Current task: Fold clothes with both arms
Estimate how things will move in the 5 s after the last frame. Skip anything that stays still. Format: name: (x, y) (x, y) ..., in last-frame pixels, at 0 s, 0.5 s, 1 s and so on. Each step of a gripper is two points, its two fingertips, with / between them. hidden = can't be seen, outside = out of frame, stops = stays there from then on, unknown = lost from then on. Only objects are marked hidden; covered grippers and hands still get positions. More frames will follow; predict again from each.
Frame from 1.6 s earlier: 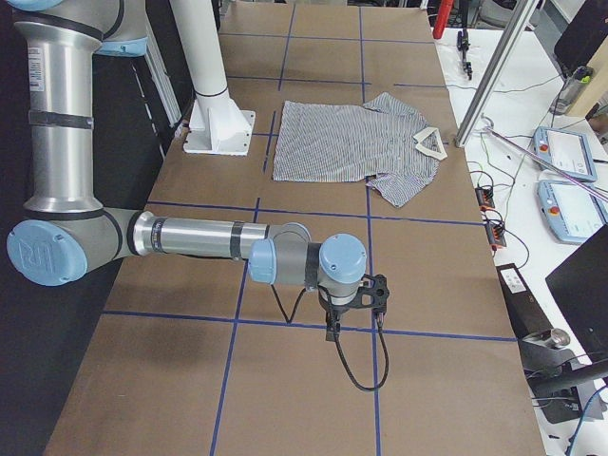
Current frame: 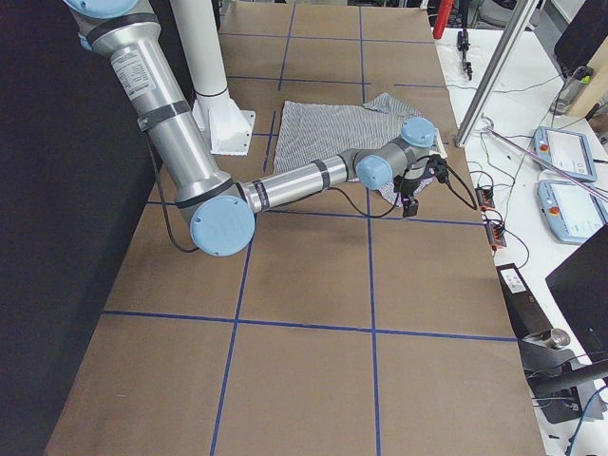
robot's left gripper: outside/(357, 0) (371, 3)/(364, 11) stops
robot's right gripper: (396, 194)/(405, 217) (401, 182)/(406, 203) (395, 190)/(400, 210) (396, 194)/(401, 211) (397, 195)/(402, 211) (397, 196)/(402, 212) (398, 202)/(400, 206) (398, 195)/(398, 195) (394, 162)/(394, 163) (399, 145)/(399, 146) (402, 150)/(402, 150)

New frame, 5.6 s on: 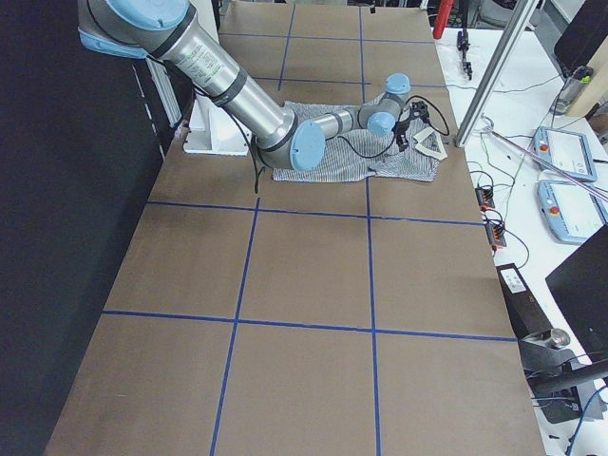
robot's left gripper: (377, 8)/(372, 15) (377, 40)/(378, 48) (382, 72)/(385, 80) (383, 84)/(386, 94) (384, 88)/(387, 98) (384, 89)/(388, 99) (385, 93)/(387, 99) (387, 95)/(387, 95) (389, 95)/(390, 96) (395, 113)/(395, 113) (394, 115)/(397, 120)
robot's right gripper: (399, 144)/(401, 151) (387, 129)/(389, 146) (374, 138)/(375, 157) (373, 152)/(376, 172) (374, 157)/(378, 177) (373, 156)/(378, 176) (373, 157)/(378, 177) (373, 157)/(378, 177) stops

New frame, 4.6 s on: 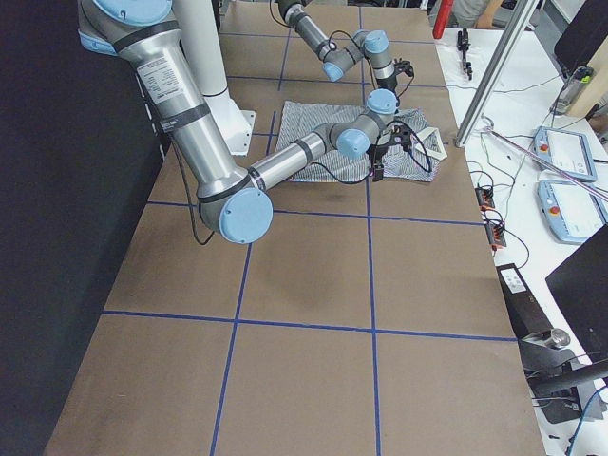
robot's left gripper: (395, 114)/(395, 114) (393, 115)/(397, 120) (382, 106)/(388, 114) (364, 83)/(367, 92) (353, 68)/(355, 76) (353, 67)/(355, 76) (353, 67)/(355, 76) (353, 68)/(355, 76) (353, 68)/(355, 77) (353, 68)/(355, 77) (340, 76)/(344, 84)
robot's right gripper: (371, 160)/(375, 180) (370, 161)/(375, 181) (364, 157)/(366, 177) (327, 156)/(325, 176) (290, 157)/(285, 175) (278, 162)/(273, 179) (277, 166)/(272, 183) (276, 168)/(271, 184) (274, 174)/(272, 180) (275, 175)/(275, 175) (277, 169)/(277, 170)

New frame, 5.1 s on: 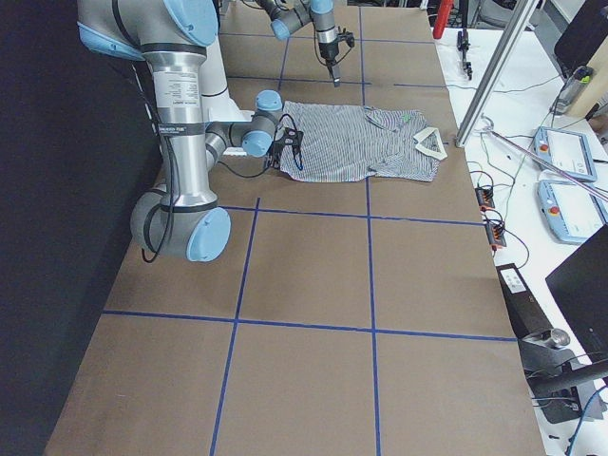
striped polo shirt: (355, 142) (355, 142) (355, 142) (355, 142) (351, 141) (344, 140) (337, 138) (344, 139) (350, 139) (358, 139) (367, 138)
robot's left gripper: (333, 79)/(337, 87) (298, 89)/(304, 99) (283, 97)/(290, 108) (284, 100)/(290, 110) (286, 105)/(287, 107) (285, 99)/(285, 99) (265, 83)/(265, 83) (263, 79)/(263, 79) (299, 75)/(299, 76) (337, 78)/(337, 78) (371, 82)/(371, 82)
robot's right gripper: (277, 168)/(277, 168) (277, 164)/(277, 164) (277, 163)/(277, 163) (277, 163)/(277, 163) (277, 163)/(277, 163) (275, 160)/(275, 161) (255, 157)/(255, 157) (259, 150)/(259, 150) (316, 150)/(316, 150) (368, 152)/(368, 152) (393, 153)/(393, 153)

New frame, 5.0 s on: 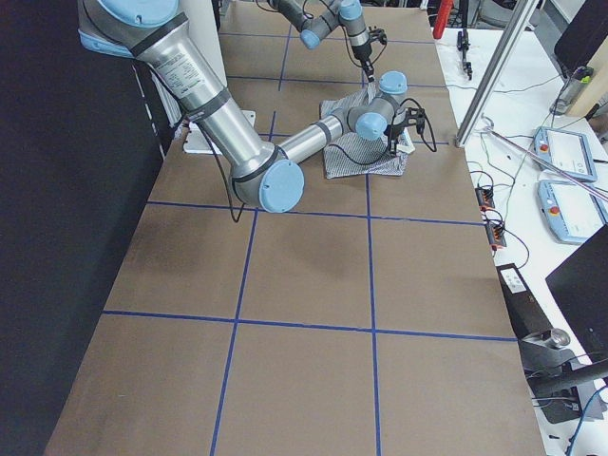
robot's left gripper: (370, 82)/(370, 82) (378, 90)/(378, 90) (380, 91)/(380, 92) (381, 91)/(382, 93) (378, 86)/(384, 95) stops
robot's right gripper: (392, 153)/(392, 153) (397, 164)/(397, 164) (399, 161)/(399, 161) (400, 157)/(400, 164) (397, 151)/(397, 169) (365, 154)/(362, 173) (337, 155)/(333, 173) (333, 161)/(329, 179) (333, 166)/(329, 182) (334, 172)/(333, 175) (330, 175)/(330, 175)

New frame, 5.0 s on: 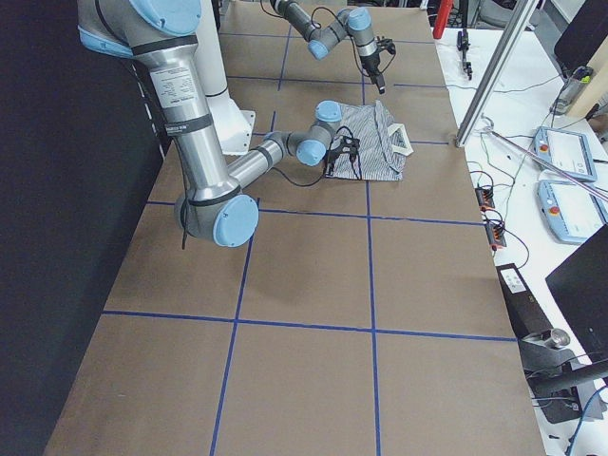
striped polo shirt: (365, 140) (337, 151) (309, 162) (294, 168) (294, 168) (294, 168) (296, 167) (303, 162) (310, 158) (318, 153) (334, 148)
robot's left gripper: (374, 85)/(381, 94) (370, 89)/(377, 98) (367, 91)/(374, 100) (343, 99)/(350, 108) (307, 111)/(314, 121) (296, 117)/(303, 126) (296, 119)/(302, 127) (299, 123)/(299, 124) (318, 114)/(318, 114) (350, 108)/(350, 109) (377, 109)/(377, 110)
robot's right gripper: (330, 174)/(330, 175) (286, 182)/(285, 182) (237, 177)/(237, 178) (259, 154)/(251, 168) (299, 129)/(290, 150) (307, 125)/(298, 146) (309, 122)/(300, 143) (310, 122)/(302, 143) (311, 122)/(303, 143) (314, 125)/(305, 146) (316, 128)/(307, 148)

